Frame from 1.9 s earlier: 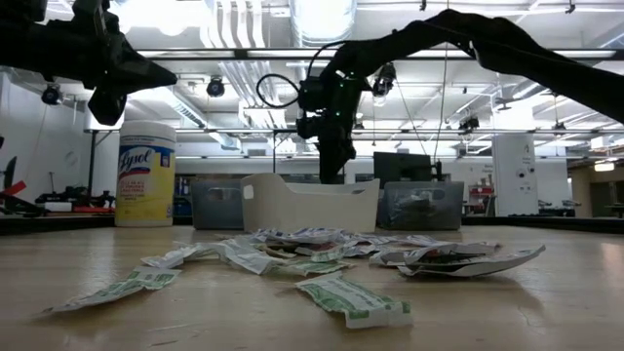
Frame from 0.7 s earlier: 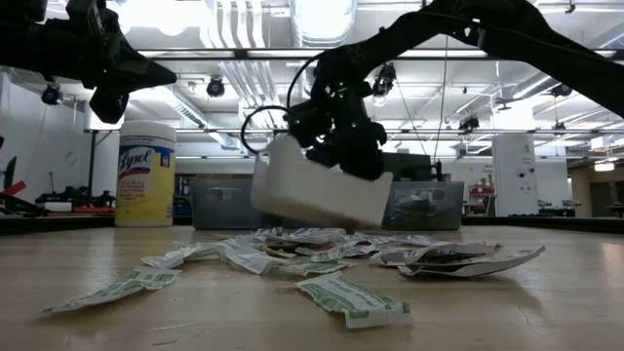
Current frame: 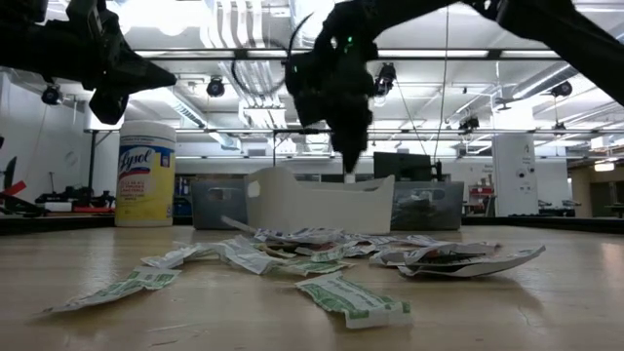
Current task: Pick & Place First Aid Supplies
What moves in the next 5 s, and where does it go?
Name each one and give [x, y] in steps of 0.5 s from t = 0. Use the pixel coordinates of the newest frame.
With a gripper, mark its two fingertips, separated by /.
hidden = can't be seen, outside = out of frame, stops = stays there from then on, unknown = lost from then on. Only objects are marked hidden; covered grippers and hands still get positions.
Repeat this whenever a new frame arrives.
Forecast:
robot's left gripper: [177, 86]/[177, 86] [176, 83]/[176, 83] [170, 73]/[170, 73] [168, 70]/[168, 70] [167, 69]/[167, 69] [167, 69]/[167, 69] [167, 63]/[167, 63] [136, 38]/[136, 38] [128, 49]/[128, 49] [127, 60]/[127, 60] [153, 80]/[153, 80]
robot's right gripper: [352, 172]/[352, 174] [282, 134]/[281, 136] [278, 138]/[277, 140] [257, 164]/[257, 165] [256, 175]/[256, 176] [260, 178]/[261, 179] [229, 139]/[230, 139] [202, 154]/[209, 159] [208, 188]/[222, 192] [207, 179]/[217, 183] [267, 85]/[267, 85]

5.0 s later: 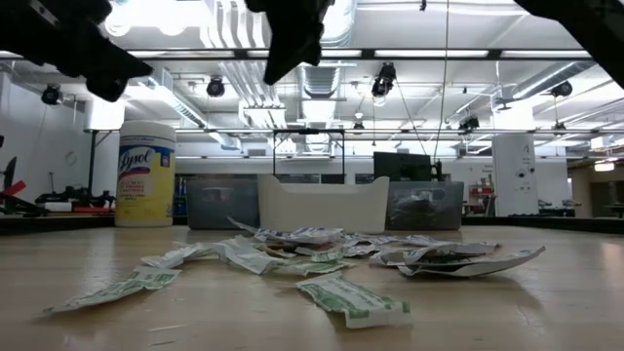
robot's left gripper: [153, 80]/[153, 80] [214, 119]/[214, 119] [235, 178]/[235, 178] [235, 190]/[245, 184] [235, 211]/[248, 205] [233, 228]/[247, 223] [222, 246]/[237, 242] [215, 259]/[219, 258] [226, 230]/[227, 230] [231, 218]/[231, 218] [226, 205]/[242, 199]
robot's right gripper: [267, 85]/[267, 85] [314, 53]/[314, 53] [378, 30]/[378, 31] [413, 29]/[413, 29] stops

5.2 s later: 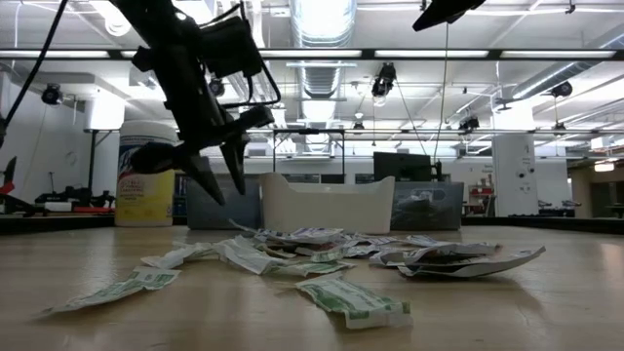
blue and white bandage packet: [248, 228] [246, 230] [244, 232] [236, 216] [263, 158] [299, 131] hidden hidden hidden hidden hidden
robot's left gripper: [230, 200]/[248, 192] [234, 237]/[253, 230] [237, 237]/[238, 237] [236, 196]/[236, 196] [258, 153]/[258, 153] [294, 100]/[294, 100] [327, 168]/[327, 168] [330, 160]/[339, 157] [308, 103]/[313, 95] [296, 165]/[302, 156] [309, 212]/[310, 211]

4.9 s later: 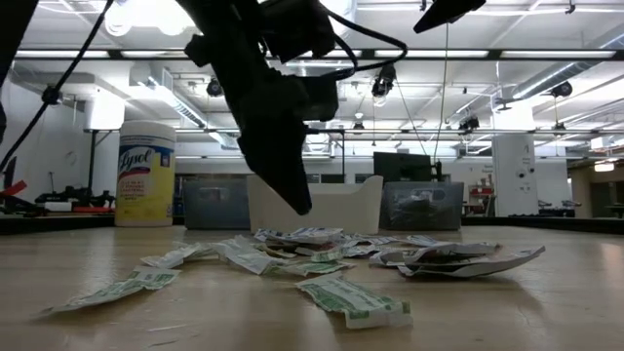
blue and white bandage packet: [301, 235] [301, 235] [300, 234] [301, 237] [306, 225] [312, 209] [318, 193] [328, 136] [321, 128] [327, 176] hidden
robot's left gripper: [308, 208]/[311, 205] [312, 214]/[310, 216] [314, 233]/[313, 236] [319, 226]/[318, 227] [316, 240]/[315, 240] [318, 226]/[318, 226] [318, 165]/[318, 165] [333, 89]/[333, 89] [302, 110]/[302, 110] [318, 165]/[318, 165] [319, 145]/[328, 144]

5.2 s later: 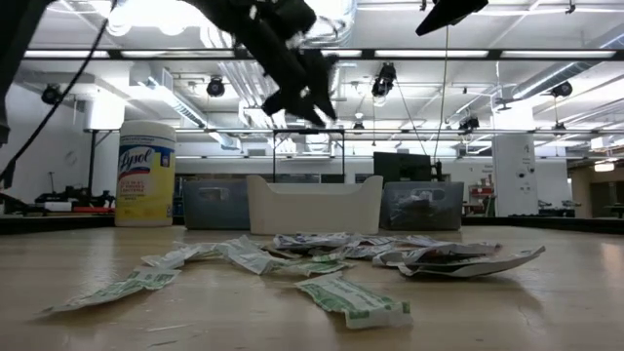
blue and white bandage packet: [369, 240] [369, 240] [369, 240] [368, 240] [366, 240] [365, 241] [365, 241] [367, 240] [381, 210] [409, 134] [363, 117]
robot's left gripper: [326, 120]/[336, 114] [374, 107]/[380, 105] [380, 165]/[384, 165] [382, 212]/[383, 215] [382, 239]/[383, 241] [379, 238]/[379, 238] [383, 204]/[385, 204] [389, 241]/[393, 243] [391, 240]/[391, 240] [424, 132]/[424, 132] [366, 103]/[366, 103]

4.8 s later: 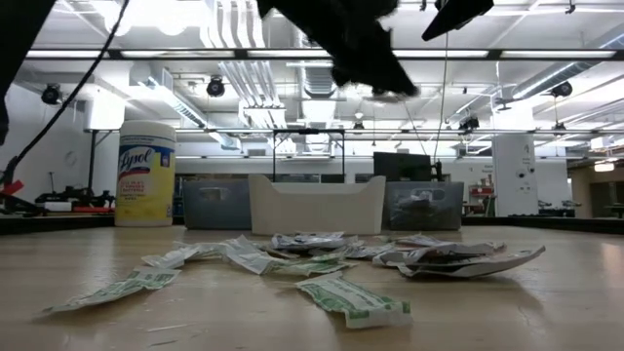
blue and white bandage packet: [391, 97] [320, 147] hidden hidden hidden hidden hidden hidden hidden hidden hidden
robot's left gripper: [409, 88]/[409, 88] [332, 140]/[332, 140] [330, 180]/[331, 180] [336, 155]/[342, 152] [389, 97]/[396, 93] [337, 134]/[352, 127] [289, 202]/[295, 204] [306, 211]/[309, 213] [304, 223]/[306, 225] [309, 239]/[311, 241] [320, 227]/[322, 228]
robot's right gripper: [423, 39]/[423, 39] [422, 38]/[422, 38] [422, 39]/[422, 39] [424, 40]/[424, 40] [470, 71]/[470, 71] [486, 96]/[486, 96] [474, 100]/[474, 100] [471, 95]/[471, 95] stops

